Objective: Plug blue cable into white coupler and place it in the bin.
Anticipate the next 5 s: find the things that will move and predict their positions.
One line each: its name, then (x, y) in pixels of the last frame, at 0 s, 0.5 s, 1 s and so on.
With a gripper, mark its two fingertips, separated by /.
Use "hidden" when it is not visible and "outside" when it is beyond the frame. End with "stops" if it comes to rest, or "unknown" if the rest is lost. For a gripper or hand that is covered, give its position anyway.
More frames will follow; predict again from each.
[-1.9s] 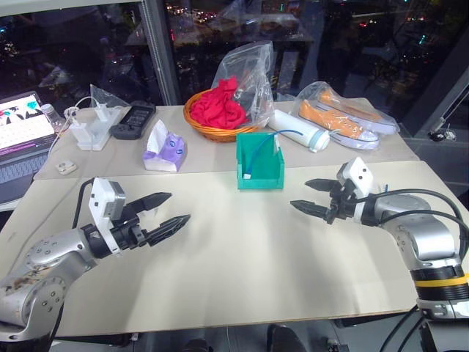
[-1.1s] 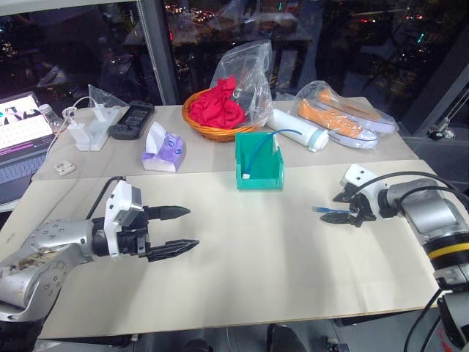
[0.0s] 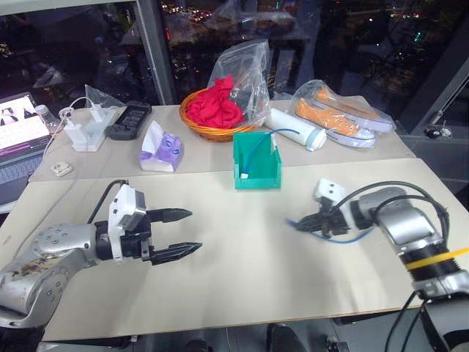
blue cable: (339, 232) (288, 253) (288, 253) (288, 253) (290, 250) (293, 239) (295, 210) (297, 191) (299, 192) (300, 192) (303, 193)
left gripper: (193, 213)/(202, 244) (199, 226)/(207, 257) (218, 223)/(223, 253) (235, 230)/(235, 256) (239, 243)/(239, 252) (240, 240)/(240, 246) (246, 224)/(248, 229) (252, 213)/(255, 219) (253, 213)/(256, 219) (254, 213)/(258, 219) (256, 213)/(260, 220)
right gripper: (298, 223)/(296, 227) (246, 250)/(245, 254) (263, 220)/(256, 235) (272, 215)/(261, 229) (277, 216)/(265, 230) (275, 222)/(264, 236) (267, 220)/(260, 227) (259, 212)/(256, 215) (263, 212)/(259, 216) (266, 211)/(262, 216) (260, 207)/(263, 215)

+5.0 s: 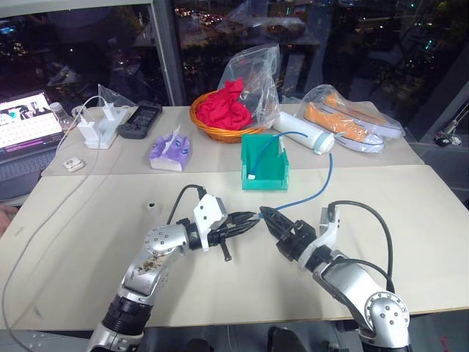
blue cable: (303, 193) (302, 193) (303, 193) (318, 185) (328, 176) (321, 175) (321, 173) (327, 168) (324, 167) (306, 174) (294, 179)
white coupler: (152, 209) (152, 209) (152, 209) (152, 209) (152, 209) (152, 209) (158, 209) (210, 200) (250, 223) (260, 232) (267, 237)
left gripper: (256, 213)/(260, 220) (256, 214)/(260, 221) (245, 215)/(252, 221) (192, 217)/(213, 221) (139, 219)/(174, 220) (141, 211)/(171, 210) (151, 209)/(168, 209) (205, 198)/(217, 203) (245, 220)/(256, 228) (256, 228)/(266, 238) (263, 234)/(272, 244)
right gripper: (260, 207)/(263, 215) (260, 208)/(263, 215) (262, 207)/(265, 214) (272, 199)/(275, 205) (278, 191)/(280, 197) (272, 189)/(274, 196) (272, 189)/(273, 195) (276, 188)/(277, 195) (277, 197)/(278, 203) (271, 213)/(272, 219) (266, 224)/(268, 230)

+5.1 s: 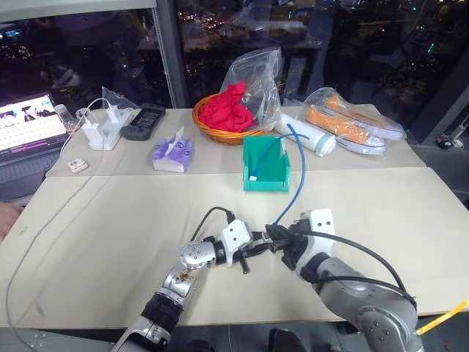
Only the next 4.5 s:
blue cable: (294, 180) (288, 180) (275, 184) (256, 191) (252, 194) (246, 197) (294, 139) (312, 91) (287, 123) (276, 141)
white coupler: (267, 238) (266, 238) (265, 239) (261, 241) (255, 243) (251, 243) (270, 203) (268, 167) (256, 174) (254, 180)
left gripper: (263, 234)/(272, 244) (263, 234)/(272, 244) (261, 235)/(269, 246) (257, 237)/(265, 247) (251, 240)/(259, 250) (248, 239)/(255, 249) (236, 227)/(246, 241) (225, 213)/(238, 228) (211, 196)/(228, 208) (205, 189)/(224, 200)
right gripper: (266, 225)/(268, 231) (265, 225)/(267, 231) (262, 228)/(265, 233) (258, 232)/(261, 237) (252, 235)/(256, 240) (248, 234)/(252, 239) (273, 190)/(275, 196) (274, 146)/(276, 152) (261, 143)/(265, 150) (255, 141)/(259, 150)

